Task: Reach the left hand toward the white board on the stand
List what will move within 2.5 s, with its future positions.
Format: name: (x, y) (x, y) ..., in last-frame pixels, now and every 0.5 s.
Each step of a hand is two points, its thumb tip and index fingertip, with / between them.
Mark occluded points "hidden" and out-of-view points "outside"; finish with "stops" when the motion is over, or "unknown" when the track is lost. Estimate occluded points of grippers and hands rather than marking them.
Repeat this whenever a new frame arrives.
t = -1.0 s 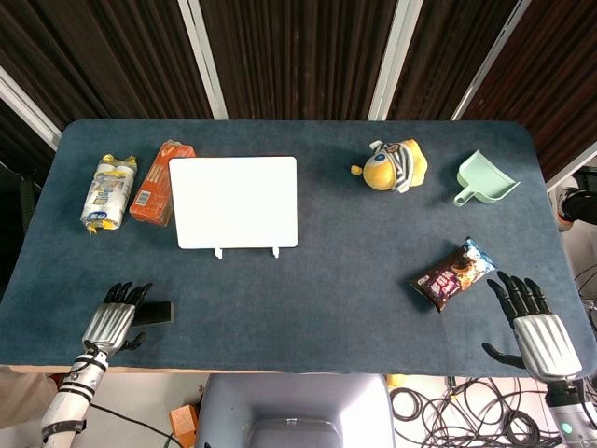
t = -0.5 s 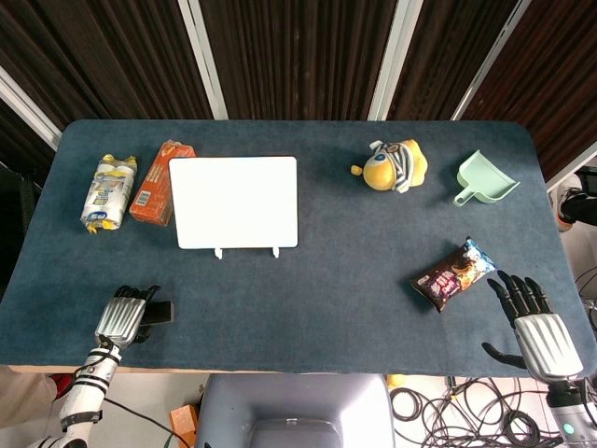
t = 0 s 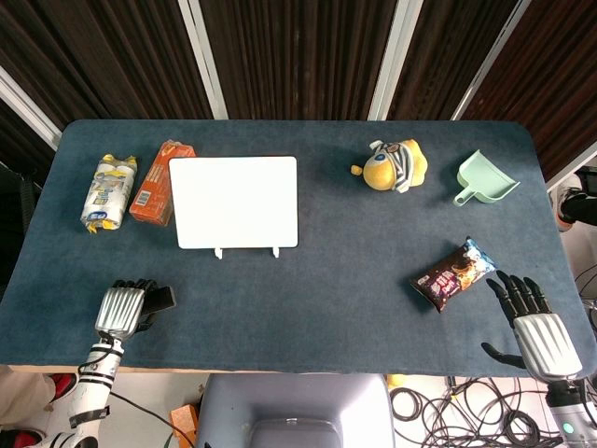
black rectangular eraser: (153, 301) (178, 239) (201, 209) (210, 206) stops
left robot hand: (153, 316)/(154, 282) (180, 253)/(179, 223) (204, 222)/(203, 192) (214, 218)/(213, 189) (213, 219)/(214, 178) (223, 223)/(216, 173)
right robot hand: (482, 344)/(487, 279) (484, 342)/(490, 276) (487, 340)/(495, 275) (489, 340)/(497, 273) stops

